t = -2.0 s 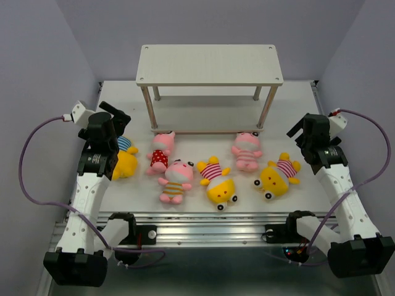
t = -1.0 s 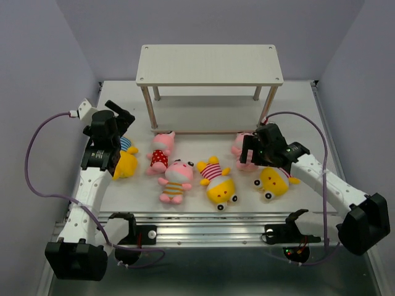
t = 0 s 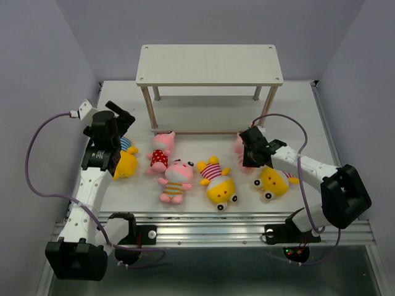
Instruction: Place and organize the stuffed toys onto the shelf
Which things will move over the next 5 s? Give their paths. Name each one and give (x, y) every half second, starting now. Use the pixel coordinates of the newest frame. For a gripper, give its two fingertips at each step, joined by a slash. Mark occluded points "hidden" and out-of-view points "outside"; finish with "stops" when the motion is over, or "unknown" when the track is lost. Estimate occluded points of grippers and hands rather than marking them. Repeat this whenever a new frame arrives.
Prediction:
pink plush with pink-striped shirt: (248, 151) (248, 135) (246, 123) (239, 116) (236, 113) (236, 111) stops
robot's left gripper: (112, 129)/(127, 112) (112, 128)/(127, 112) (112, 128)/(127, 112) (111, 129)/(126, 112) (110, 128)/(125, 112) (109, 129)/(124, 112) (109, 129)/(124, 113) (111, 131)/(126, 115) (126, 145)/(140, 130) (134, 158)/(149, 144) (135, 164)/(149, 150)
robot's right gripper: (246, 163)/(249, 163) (250, 155)/(250, 155) (251, 136)/(251, 136) (242, 124)/(242, 124) (240, 124)/(240, 124) (239, 119)/(241, 119) (233, 119)/(247, 118) (228, 120)/(248, 118) (228, 124)/(249, 122) (196, 169)/(215, 162) (170, 202)/(188, 195)

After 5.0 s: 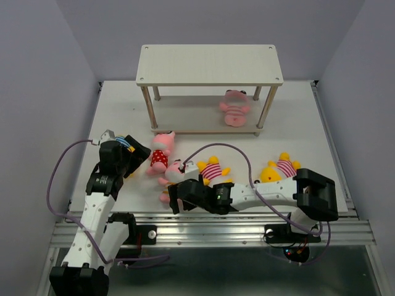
pink plush with orange-striped shirt: (177, 181) (175, 182) (176, 177) (178, 163) (187, 145) (198, 128) (207, 112) (207, 114) (206, 115) (204, 115) (201, 115)
robot's right gripper: (171, 202)/(189, 195) (168, 199)/(179, 195) (176, 197)/(176, 197) (183, 175)/(183, 175) (198, 147)/(198, 147) (207, 126)/(207, 126) (213, 123)/(213, 123) (213, 124)/(214, 123) (211, 127)/(215, 124) (209, 128)/(219, 121) (205, 131)/(220, 118)

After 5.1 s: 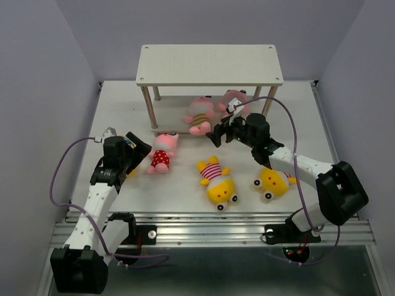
pink plush with red polka-dot shirt: (162, 153) (162, 153) (162, 153) (162, 153) (162, 153) (162, 153) (163, 153) (164, 147) (164, 135) (164, 124) (169, 111)
robot's left gripper: (137, 160)/(150, 147) (137, 160)/(150, 147) (137, 160)/(150, 147) (137, 160)/(150, 147) (137, 161)/(150, 148) (146, 169)/(160, 156) (154, 171)/(164, 162) (162, 166)/(162, 166) (160, 156)/(160, 156) (161, 139)/(161, 139) (168, 125)/(168, 125)
robot's right gripper: (205, 133)/(219, 121) (193, 153)/(204, 138) (184, 145)/(196, 133) (183, 137)/(196, 126) (182, 135)/(197, 124) (187, 145)/(198, 131) (195, 149)/(208, 135) (202, 148)/(215, 135) (206, 147)/(221, 135) (213, 144)/(229, 132) (215, 142)/(232, 131)

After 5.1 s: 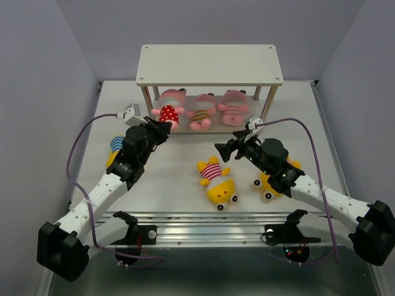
robot's left gripper: (169, 122)/(169, 122) (172, 118)/(172, 118) (176, 114)/(176, 114) (176, 118)/(176, 118) (176, 120)/(176, 120) (176, 119)/(176, 119) (172, 121)/(180, 117) (167, 119)/(183, 111) (168, 141)/(184, 136) (186, 166)/(202, 166) (195, 162)/(208, 169)
robot's right gripper: (215, 143)/(232, 132) (216, 142)/(233, 132) (216, 142)/(233, 132) (217, 143)/(234, 132) (217, 143)/(235, 133) (217, 143)/(235, 133) (217, 143)/(235, 133) (217, 144)/(234, 134) (224, 148)/(243, 144) (231, 163)/(251, 165) (229, 166)/(248, 166)

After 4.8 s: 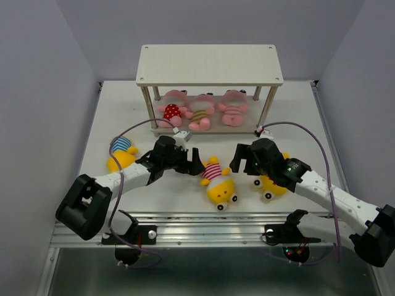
yellow plush with red-striped shirt: (217, 183) (217, 183) (216, 182) (212, 161) (202, 142) (191, 133) (189, 131) (189, 129) (200, 153) stops
robot's left gripper: (191, 164)/(205, 169) (198, 165)/(209, 172) (207, 168)/(207, 168) (200, 146)/(200, 146) (182, 133)/(182, 133) (166, 134)/(166, 134) (170, 136)/(170, 136) (168, 151)/(182, 149) (174, 151)/(189, 153) (176, 147)/(189, 152) (177, 148)/(186, 157)
robot's right gripper: (231, 164)/(251, 166) (228, 166)/(248, 166) (228, 166)/(248, 166) (230, 163)/(249, 162) (218, 162)/(229, 154) (204, 160)/(213, 150) (200, 142)/(201, 140) (201, 138)/(202, 136) (213, 157)/(214, 154) (216, 156)/(216, 153) (217, 158)/(218, 155)

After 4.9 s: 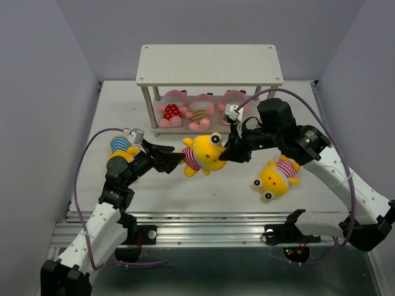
yellow plush with red-striped shirt: (203, 154) (200, 154) (195, 142) (177, 101) (164, 68) (164, 58) (170, 59) (171, 59) (170, 58) stops
robot's left gripper: (174, 147)/(184, 153) (183, 152)/(188, 161) (182, 154)/(182, 154) (167, 120)/(167, 120) (158, 78)/(158, 77) (159, 75)/(159, 74) (160, 74)/(163, 67) (161, 71)/(162, 69) (158, 72)/(159, 69) (155, 77)/(157, 65) (153, 81)/(156, 61)
robot's right gripper: (218, 158)/(218, 155) (214, 158)/(214, 155) (210, 150)/(220, 131) (239, 122)/(262, 116) stops

